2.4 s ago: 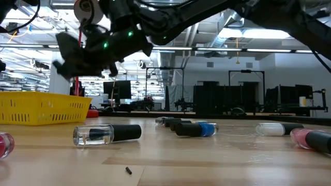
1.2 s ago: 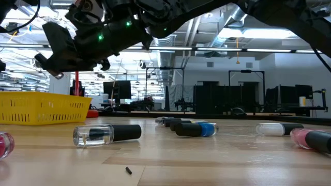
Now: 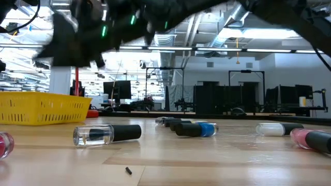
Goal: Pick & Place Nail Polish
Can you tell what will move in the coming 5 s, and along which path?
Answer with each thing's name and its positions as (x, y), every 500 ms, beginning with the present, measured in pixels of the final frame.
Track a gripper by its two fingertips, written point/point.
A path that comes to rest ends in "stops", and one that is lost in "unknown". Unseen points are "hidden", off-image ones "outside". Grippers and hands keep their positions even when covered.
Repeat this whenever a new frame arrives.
red nail polish bottle: (1, 146) (1, 146) (1, 146) (1, 146) (1, 146) (1, 146) (1, 146) (1, 146) (0, 150) (0, 144) (6, 115)
robot's right gripper: (33, 56)/(49, 64) outside outside outside outside outside outside outside outside outside outside

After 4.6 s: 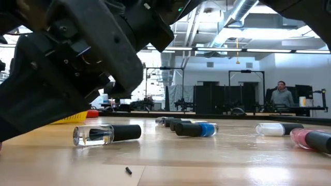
red nail polish bottle: (0, 143) (10, 109) (28, 78) (41, 60) (45, 66) (45, 79) (46, 83) hidden hidden hidden hidden
robot's right gripper: outside outside (19, 54)/(27, 57) (37, 60)/(45, 62) (43, 62)/(51, 64) (42, 84)/(50, 85) (38, 85)/(54, 86) (59, 40)/(69, 43) (156, 13)/(152, 20) (204, 19)/(193, 26) (197, 4)/(190, 16)

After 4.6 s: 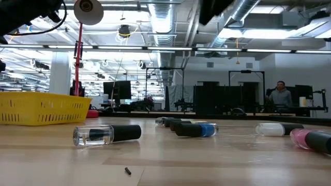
clear nail polish bottle: (107, 134) (107, 134) (107, 134) (107, 134) (108, 132) (101, 116) (73, 53) (75, 37) (69, 53) (60, 77) (65, 83)
robot's right gripper: (211, 15)/(201, 23) (189, 13)/(183, 24) (133, 57)/(118, 68) (96, 145)/(85, 137) (98, 152)/(93, 147) (86, 123)/(86, 122) (55, 42)/(59, 45) (66, 29)/(72, 32) (56, 50)/(63, 53) (50, 76)/(58, 78) (55, 87)/(62, 87)

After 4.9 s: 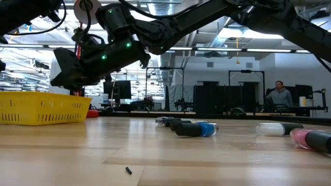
silvery clear nail polish bottle: (167, 121) (167, 121) (167, 121) (167, 121) (167, 121) (166, 121) (163, 121) (160, 121) (137, 97) (97, 33) (62, 50)
robot's right gripper: (53, 84)/(61, 85) (57, 91)/(65, 91) (65, 68)/(77, 70) (148, 60)/(148, 61) (181, 87)/(177, 86) (168, 115)/(159, 109) (170, 132)/(161, 126) (165, 129)/(163, 128) (138, 99)/(138, 98) (94, 40)/(95, 41) (60, 52)/(62, 53)

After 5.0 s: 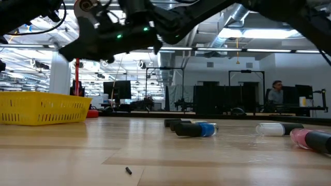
silvery clear nail polish bottle: (62, 50) (59, 67) (55, 84) (55, 87) hidden hidden hidden hidden hidden hidden hidden
white nail polish bottle: (279, 129) (279, 129) (279, 129) (279, 129) (279, 129) (279, 129) (279, 129) (279, 129) (281, 129) (287, 129) (287, 128)
robot's right gripper: (60, 52)/(62, 53) (47, 81)/(50, 82) (53, 89)/(56, 90) (58, 95)/(63, 95) (76, 59)/(84, 62) (182, 22)/(180, 26) (255, 21)/(252, 26) (272, 88)/(261, 95) (259, 144)/(247, 138) (264, 147)/(257, 142) (250, 136)/(247, 134)

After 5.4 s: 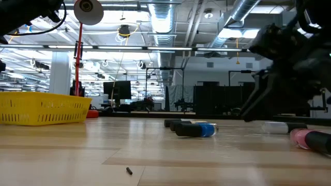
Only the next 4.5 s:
white nail polish bottle: (284, 128) (284, 128) (284, 128) (284, 128) (284, 128) (281, 128) (262, 121) (191, 85) (120, 49) (59, 61)
robot's right gripper: (243, 121)/(240, 118) (240, 93)/(234, 92) (252, 94)/(249, 95) (272, 105)/(265, 104) (286, 125)/(275, 123) (283, 139)/(270, 134) (276, 142)/(271, 139) (221, 104)/(220, 103) (129, 45)/(132, 46) (38, 59)/(46, 60)

